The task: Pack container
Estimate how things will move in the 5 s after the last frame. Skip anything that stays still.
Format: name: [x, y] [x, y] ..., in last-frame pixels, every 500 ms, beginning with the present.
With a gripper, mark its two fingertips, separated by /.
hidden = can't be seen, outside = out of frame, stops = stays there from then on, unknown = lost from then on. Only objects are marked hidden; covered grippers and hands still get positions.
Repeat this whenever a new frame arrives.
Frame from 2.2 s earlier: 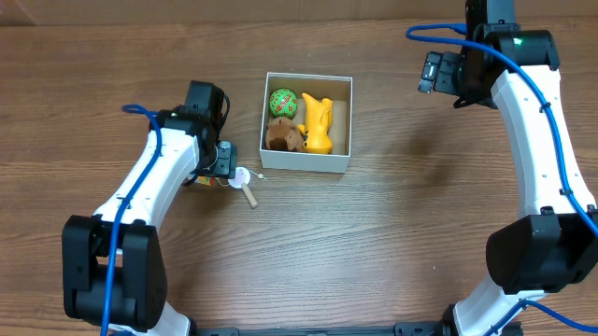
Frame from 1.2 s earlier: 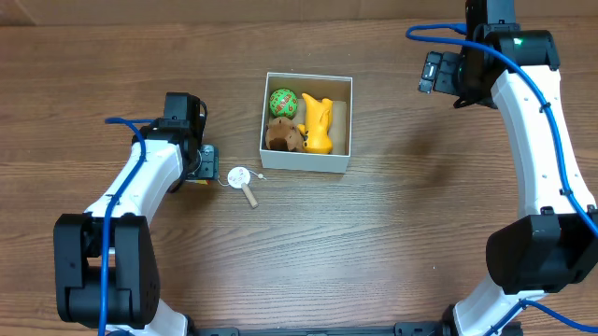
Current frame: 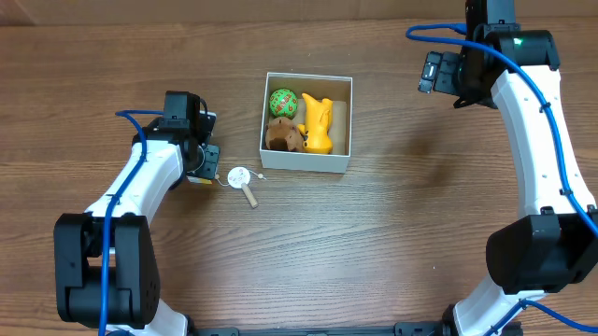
multicolored puzzle cube: [200, 170] [200, 169] [200, 168] [200, 168] [200, 167] hidden hidden hidden hidden [315, 139] [316, 141]
left gripper: [186, 168]/[213, 172] [186, 167]/[213, 171] [180, 165]/[221, 171] [181, 163]/[222, 175] [187, 163]/[214, 171] [177, 116]/[205, 121] [223, 91]/[253, 99] [282, 104]/[310, 116] [302, 122]/[328, 134] [301, 130]/[332, 142] [299, 130]/[336, 142]

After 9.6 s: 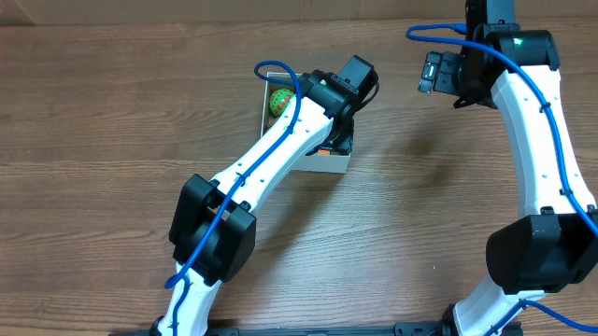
multicolored puzzle cube: [318, 141] hidden hidden hidden hidden hidden [302, 116] stops
left gripper: [306, 139]/[337, 146] [305, 125]/[335, 132] [303, 110]/[332, 118] [288, 99]/[315, 106] [278, 94]/[305, 100] [271, 96]/[304, 104] [260, 101]/[300, 111] [242, 136]/[289, 146] [244, 153]/[292, 164] [243, 139]/[291, 149] [182, 156]/[236, 149]

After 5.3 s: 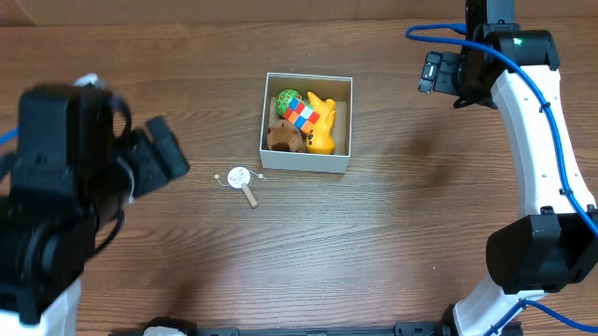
left gripper: [117, 189]/[178, 166] [201, 198]/[242, 177] [220, 199]/[259, 184] [230, 200]/[267, 187] [232, 200]/[268, 188] [235, 201]/[269, 189] [237, 202]/[268, 191] [238, 203]/[264, 192] [238, 200]/[261, 191] [233, 195]/[258, 187] [233, 193]/[258, 186]

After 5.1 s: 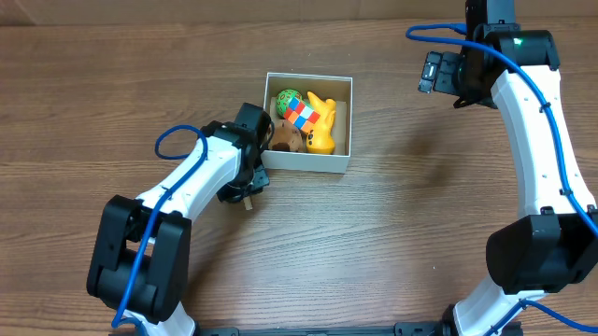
left gripper: [233, 193]/[258, 186] [230, 195]/[260, 186] [227, 201]/[263, 191] [232, 205]/[265, 196] [236, 203]/[261, 195] [240, 202]/[257, 195] [235, 196]/[252, 190] [232, 159]/[249, 152] [258, 119]/[275, 115] [305, 122]/[321, 122] [299, 121]/[320, 120]

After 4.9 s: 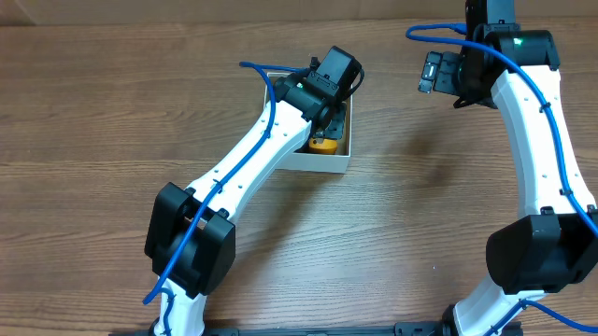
left gripper: [319, 129]/[334, 130] [221, 87]/[265, 80] [161, 71]/[217, 60] [148, 71]/[203, 60] stops

